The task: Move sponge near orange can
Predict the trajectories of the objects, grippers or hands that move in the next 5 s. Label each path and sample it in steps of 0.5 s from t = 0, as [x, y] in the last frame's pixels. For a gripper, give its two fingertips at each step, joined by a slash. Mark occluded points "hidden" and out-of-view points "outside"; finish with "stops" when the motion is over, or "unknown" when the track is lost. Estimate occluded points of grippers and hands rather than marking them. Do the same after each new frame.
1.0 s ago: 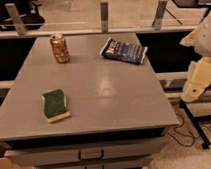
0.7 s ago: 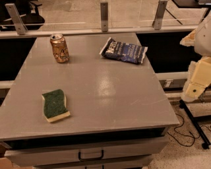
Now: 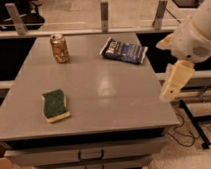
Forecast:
green and yellow sponge: [56, 106] [56, 106] [56, 106] [56, 106] [56, 106] [56, 106] [56, 106] [57, 103] [62, 95] [69, 85] [76, 75]
robot gripper: [164, 100]/[157, 46] [122, 101]/[114, 48] [107, 101]/[99, 49] [97, 103]/[90, 52] [75, 109]/[70, 61] [65, 117]/[61, 70] [58, 123]/[56, 80] [54, 122]/[54, 85] [59, 110]/[60, 80] [65, 101]/[67, 70] [72, 91]/[75, 60]

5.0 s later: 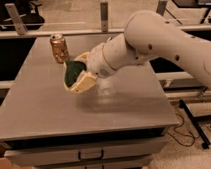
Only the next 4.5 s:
green and yellow sponge: [76, 75] [82, 64] [86, 54] [85, 53] [84, 52] [82, 54] [81, 55] [81, 57] stops
robot gripper: [72, 91]/[75, 60] [78, 79]/[80, 50] [83, 67]/[85, 41] [81, 65]/[85, 41] [79, 63]/[84, 40] [76, 64]/[83, 42] [75, 66]/[83, 40] [75, 66]/[86, 34] [81, 62]/[94, 24] [103, 53]/[119, 6]

